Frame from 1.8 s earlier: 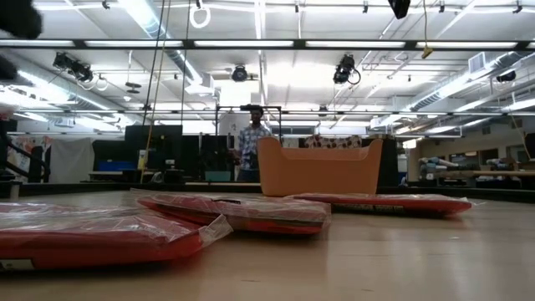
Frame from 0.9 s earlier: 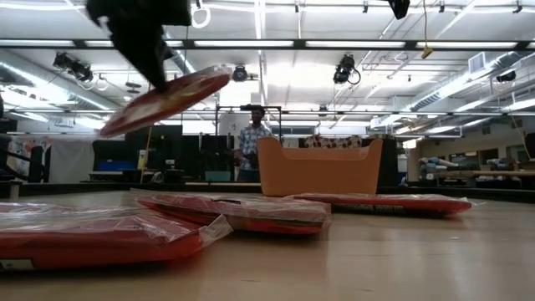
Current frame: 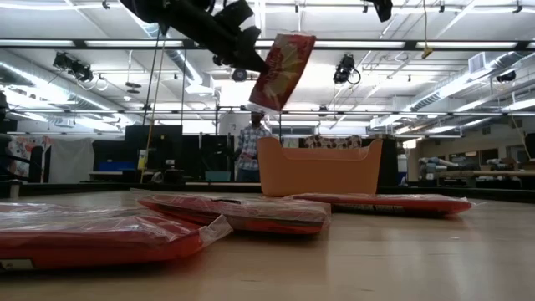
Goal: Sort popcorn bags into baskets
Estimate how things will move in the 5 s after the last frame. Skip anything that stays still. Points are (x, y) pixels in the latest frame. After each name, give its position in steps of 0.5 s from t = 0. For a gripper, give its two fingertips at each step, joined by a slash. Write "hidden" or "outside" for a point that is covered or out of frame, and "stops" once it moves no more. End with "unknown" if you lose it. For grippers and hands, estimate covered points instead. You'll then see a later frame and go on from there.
red wrapped popcorn bag: (282, 74) (289, 85) (303, 119) (308, 135) hidden hidden hidden hidden hidden hidden hidden
robot's left gripper: (267, 71)/(268, 71) (278, 82)/(278, 82) (293, 109)/(294, 110) (293, 132)/(294, 133) (287, 127)/(291, 132) (320, 92)/(325, 89) (260, 118)/(266, 104) (202, 159)/(210, 145) (191, 210)/(209, 192) (195, 214)/(214, 191) (229, 209)/(241, 195)

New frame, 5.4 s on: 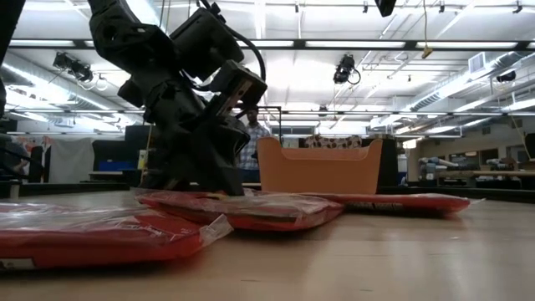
red wrapped popcorn bag: (240, 210) (269, 132) (293, 103) (307, 102) (291, 86) (286, 64) (286, 57) (288, 51) (292, 51) (295, 56) (300, 67)
robot's left gripper: (237, 202)/(238, 201) (266, 121)/(266, 120) (285, 101)/(286, 100) (289, 90)/(289, 90) (273, 77)/(273, 77) (268, 55)/(268, 55) (268, 47)/(268, 47) (270, 42)/(270, 41) (271, 42)/(272, 41) (272, 48)/(273, 46) (284, 51)/(291, 38)
robot's right gripper: outside outside outside outside (341, 16)/(341, 18) (328, 38)/(334, 49) (321, 43)/(325, 59) (325, 53)/(327, 70) (311, 51)/(310, 66) (310, 58)/(309, 60) (323, 61)/(323, 62)

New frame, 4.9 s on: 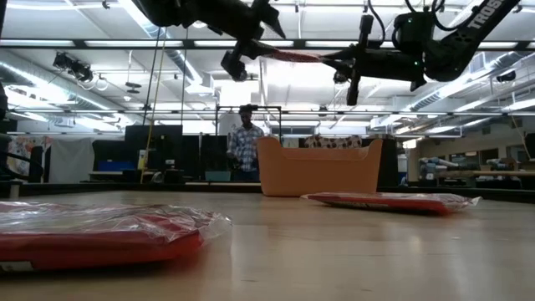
red wrapped popcorn bag: (297, 57) (313, 109) (317, 133) (314, 145) hidden hidden hidden hidden hidden hidden hidden
red wrapped popcorn bag: (96, 237) (96, 237) (96, 237) (96, 237) (96, 237) (96, 237) (96, 236) (96, 235) (95, 235) (138, 198) (210, 137)
robot's left gripper: (278, 49)/(285, 36) (275, 83)/(284, 72) (273, 75)/(282, 63) (277, 29)/(284, 12) (276, 25)/(282, 6) (222, 73)/(227, 55) (174, 100)/(176, 70) (94, 178)/(77, 154) (79, 232)/(48, 224) (58, 235)/(47, 234) (166, 118)/(165, 117)
robot's right gripper: (319, 58)/(319, 59) (332, 101)/(332, 101) (331, 115)/(332, 116) (330, 137)/(332, 139) (338, 134)/(344, 139) (330, 76)/(332, 83) (337, 67)/(337, 77) (333, 62)/(332, 72) (331, 61)/(330, 70) (330, 65)/(330, 73) (328, 55)/(328, 65)

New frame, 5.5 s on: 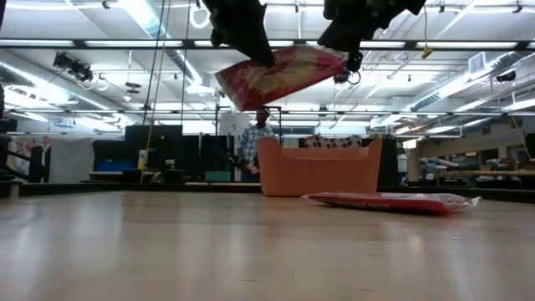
red wrapped popcorn bag: (282, 77) (279, 76) (284, 66) (290, 53) (295, 42) (296, 43) (298, 44) (301, 71) (305, 115) (312, 140) (318, 147)
robot's left gripper: (270, 67)/(271, 66) (271, 63)/(272, 63) (272, 56)/(273, 56) (284, 36)/(285, 36) (283, 31)/(285, 31) (287, 27)/(288, 27) (277, 27)/(288, 25) (240, 23)/(249, 21) (265, 1)/outside outside outside
robot's right gripper: (319, 43)/(319, 54) (312, 30)/(311, 43) (315, 32)/(316, 42) (319, 20)/(318, 30) (320, 6)/(319, 18) (320, 13)/(320, 15) (319, 19)/(319, 19) (315, 42)/(315, 42) (316, 98)/(316, 98) (321, 133)/(322, 134) (334, 139)/(336, 141)

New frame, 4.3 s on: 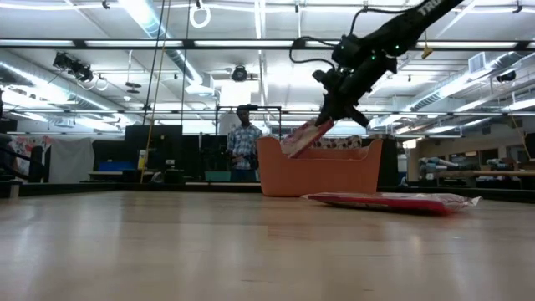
red wrapped popcorn bag: (308, 137) (318, 145) (318, 150) (317, 157) stops
red wrapped popcorn bag: (390, 203) (390, 203) (390, 203) (390, 203) (390, 203) (390, 203) (390, 203) (390, 203) (367, 185) (327, 93) (311, 62)
robot's left gripper: outside outside outside outside (327, 41)/(338, 30) (339, 118)/(345, 120) (339, 171)/(333, 185) (330, 193)/(323, 210) (317, 176)/(316, 177) (293, 88)/(293, 88) (267, 53)/(267, 54)
robot's right gripper: (317, 125)/(317, 126) (331, 137)/(332, 138) (334, 140)/(339, 143) (340, 109)/(345, 114) (352, 86)/(355, 91) (359, 53)/(362, 60) (361, 46)/(364, 53) (359, 47)/(362, 54) (360, 46)/(363, 54) (358, 41)/(362, 50) (339, 20)/(343, 33)

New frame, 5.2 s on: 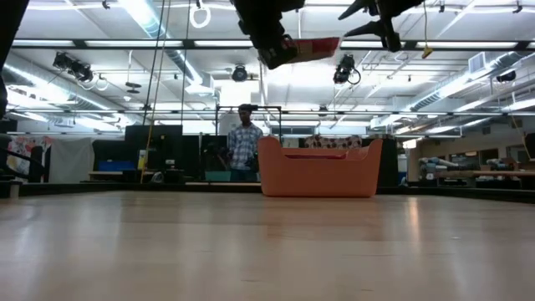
red wrapped popcorn bag: (304, 50) (300, 42) (301, 40) (302, 43) (305, 70) (309, 113) (316, 144) (325, 145) (328, 150) stops
robot's left gripper: (269, 47)/(269, 48) (275, 40)/(275, 40) (274, 40)/(275, 40) (282, 38)/(286, 41) (270, 17)/(284, 22) (272, 27)/(280, 22) (237, 1)/outside outside outside outside outside
robot's right gripper: (338, 19)/(344, 35) (325, 22)/(331, 40) (314, 39)/(316, 44) (314, 36)/(315, 39) (319, 52)/(320, 54) (316, 115)/(318, 117) (325, 137)/(330, 140) (341, 134)/(350, 139) (337, 101)/(344, 108) (345, 47)/(343, 62) (454, 7)/(441, 35)

